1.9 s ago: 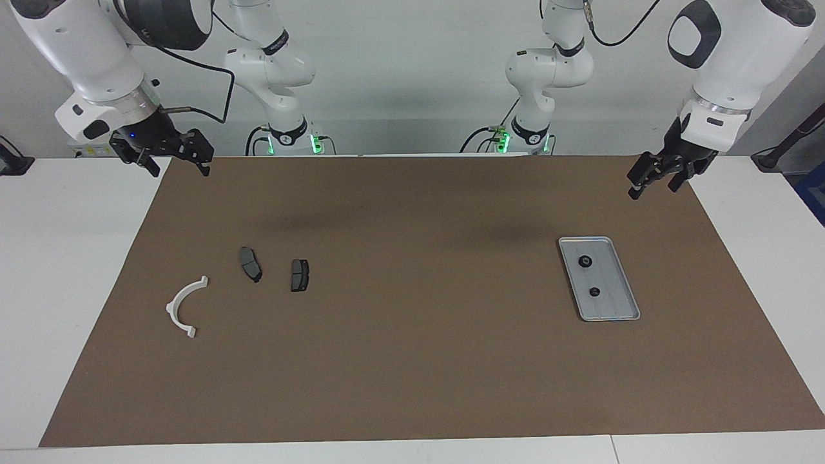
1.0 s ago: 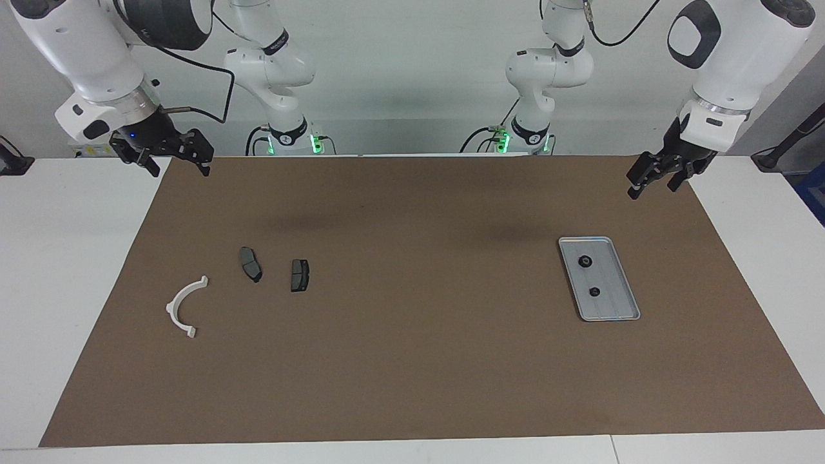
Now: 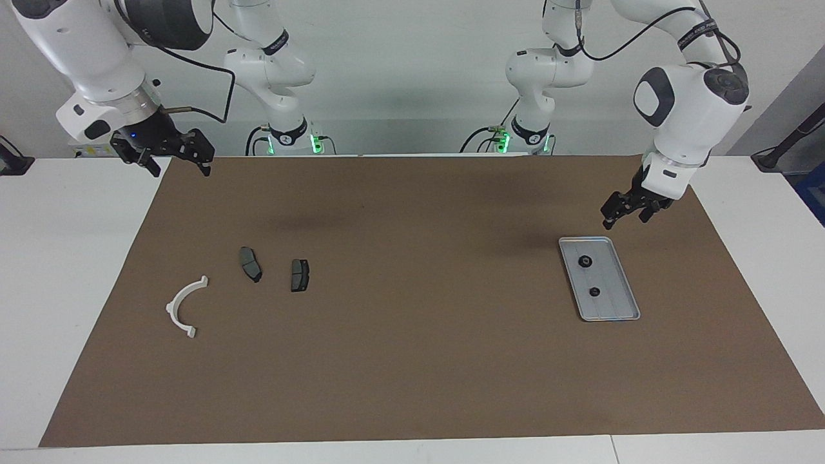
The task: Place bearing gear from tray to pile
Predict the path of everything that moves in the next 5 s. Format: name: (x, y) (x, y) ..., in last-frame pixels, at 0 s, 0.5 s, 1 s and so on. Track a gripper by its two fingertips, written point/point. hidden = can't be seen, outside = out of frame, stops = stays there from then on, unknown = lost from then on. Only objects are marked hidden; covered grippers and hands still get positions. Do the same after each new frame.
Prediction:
larger black bearing gear: (585, 260) (585, 260) (585, 260) (585, 260) (585, 260) (585, 260) (584, 260) (582, 260) (540, 257) (464, 250) (421, 268)
robot's left gripper: (609, 228)/(642, 221) (596, 245)/(624, 241) (577, 261)/(604, 258) (577, 263)/(600, 261) (577, 264)/(600, 262) (577, 264)/(597, 263) (578, 266)/(593, 265) (582, 266)/(594, 265) (534, 263)/(546, 260) (457, 252)/(469, 248) (420, 273)/(432, 267)

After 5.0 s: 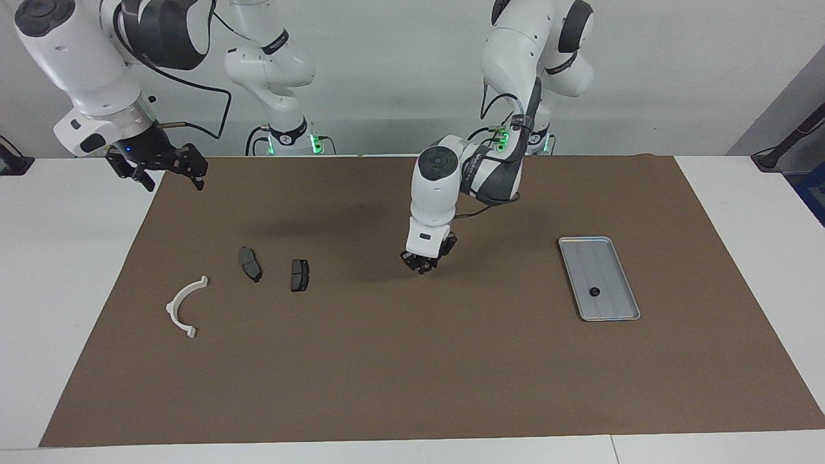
robot's left gripper: (420, 272)/(431, 267) (412, 275)/(422, 268) (409, 278)/(420, 271) (410, 278)/(420, 271) (409, 282)/(427, 269) (432, 283)/(457, 262) (484, 297)/(511, 276) (561, 280)/(594, 269) (584, 283)/(612, 279) (590, 288)/(613, 285) (593, 291)/(611, 289)
robot's right gripper: (153, 188)/(199, 187) (156, 192)/(201, 190) (158, 201)/(203, 198) (161, 217)/(206, 214) (159, 220)/(204, 217) (158, 227)/(204, 224) (195, 272)/(242, 267) (301, 278)/(344, 275) (367, 256)/(406, 256) (407, 256)/(443, 256) (400, 270)/(436, 269)

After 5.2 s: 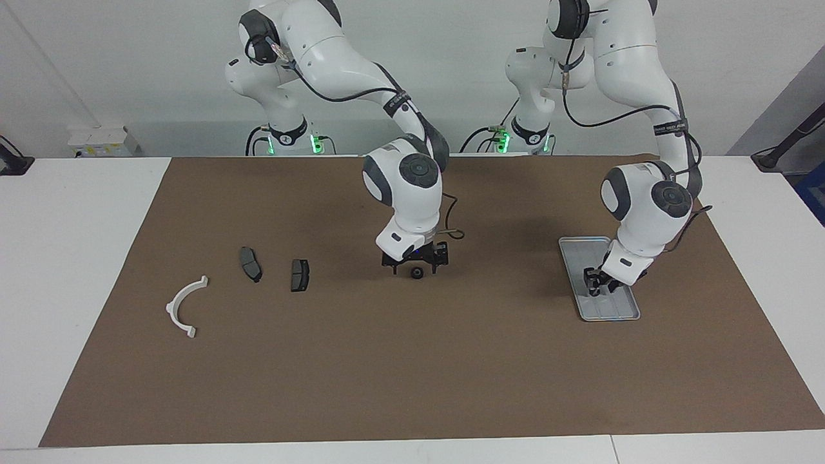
larger black bearing gear: (416, 272) (416, 272) (416, 272) (416, 272) (416, 272) (416, 272) (416, 272) (416, 272) (416, 272) (400, 273) (306, 279)
smaller black bearing gear: (594, 291) (594, 291) (594, 291) (594, 291) (594, 291) (595, 287) (568, 279) (539, 274) (526, 272) (522, 271) (489, 267)
robot's left gripper: (592, 293)/(611, 291) (590, 294)/(608, 292) (591, 294)/(606, 292) (593, 294)/(604, 293) (594, 294)/(603, 293) (594, 289)/(603, 288) (571, 280)/(580, 278) (528, 275)/(536, 272) (525, 274)/(533, 271) (524, 273)/(532, 271) (491, 268)/(499, 265)
robot's right gripper: (396, 272)/(432, 271) (394, 270)/(429, 270) (398, 269)/(433, 268) (397, 270)/(432, 269) (398, 269)/(432, 268) (398, 270)/(432, 268) (400, 271)/(433, 269) (402, 272)/(431, 270) (409, 274)/(425, 273) (405, 274)/(417, 274) (297, 281)/(313, 279)

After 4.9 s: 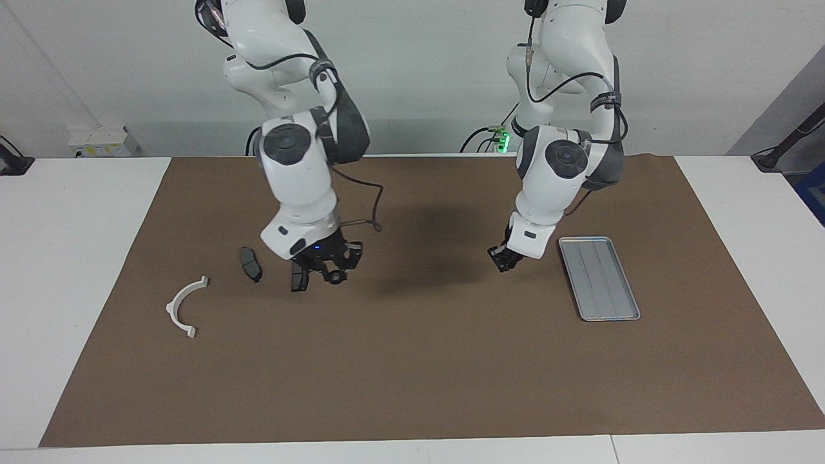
larger black bearing gear: (335, 277) (182, 289) (199, 300) (213, 307) (219, 308) stops
smaller black bearing gear: (503, 268) (428, 262) (414, 273) stops
robot's left gripper: (500, 270)/(508, 267) (427, 263)/(435, 260) (412, 275)/(420, 271) (404, 275)/(412, 272) (405, 280)/(412, 276) (405, 280)/(413, 277) (405, 281)/(415, 276) (397, 285)/(425, 270) (444, 281)/(470, 262) (538, 261)/(562, 240) (626, 214)/(653, 199)
robot's right gripper: (328, 278)/(343, 277) (178, 290)/(194, 287) (192, 302)/(207, 299) (207, 308)/(221, 306) (212, 310)/(226, 307) (215, 311)/(229, 308) (204, 290)/(243, 283) (191, 275)/(234, 267) (188, 275)/(230, 267) (260, 269)/(302, 266) (369, 250)/(408, 250)

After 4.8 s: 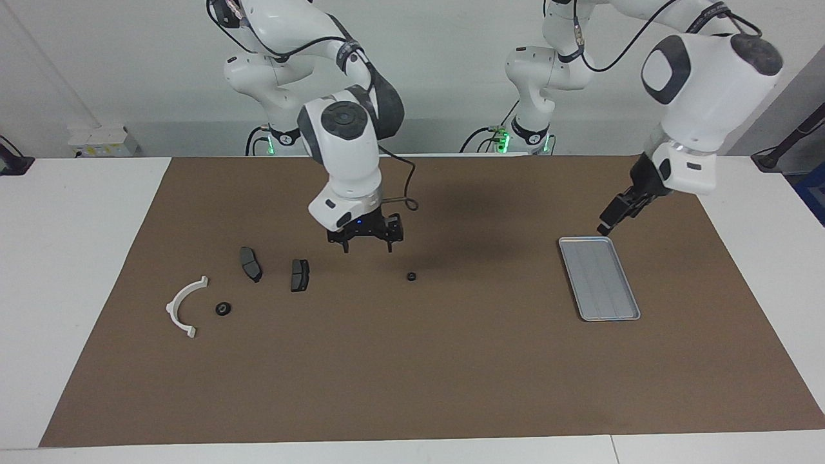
smaller black bearing gear: (411, 276) (411, 276) (411, 276) (411, 276) (411, 276) (411, 276) (411, 276) (410, 276) (322, 286) (258, 296) (249, 301)
robot's left gripper: (602, 234)/(628, 216) (627, 201)/(658, 190) (619, 188)/(652, 181) stops
robot's right gripper: (344, 251)/(384, 250) (389, 262)/(426, 261) (393, 271)/(428, 270) (393, 277)/(428, 275) (393, 276)/(427, 275) (399, 276)/(427, 274) (409, 277)/(418, 276) (408, 276)/(417, 276) (331, 283)/(342, 283) (236, 297)/(247, 296) (250, 301)/(259, 299)

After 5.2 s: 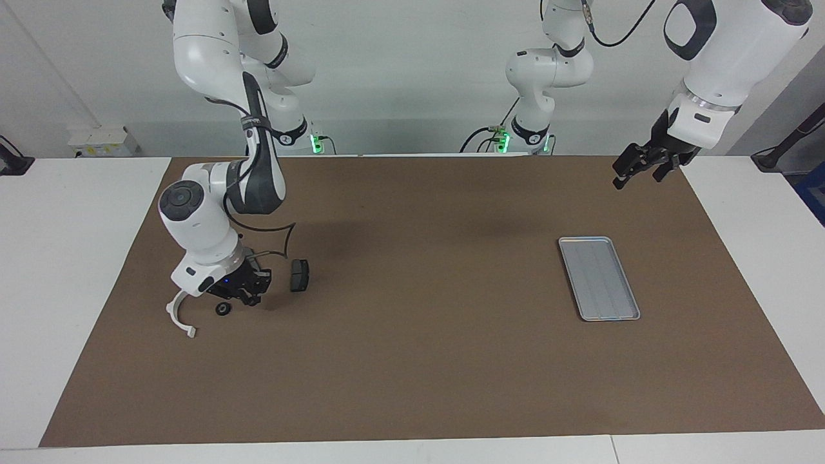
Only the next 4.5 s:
robot's right gripper: (248, 302)/(258, 300) (246, 307)/(256, 305) (248, 311)/(258, 310) (234, 309)/(269, 303) (210, 280)/(254, 273) (179, 189)/(229, 182) (179, 180)/(227, 174) (183, 177)/(230, 172) (179, 177)/(226, 173) (176, 176)/(223, 173)

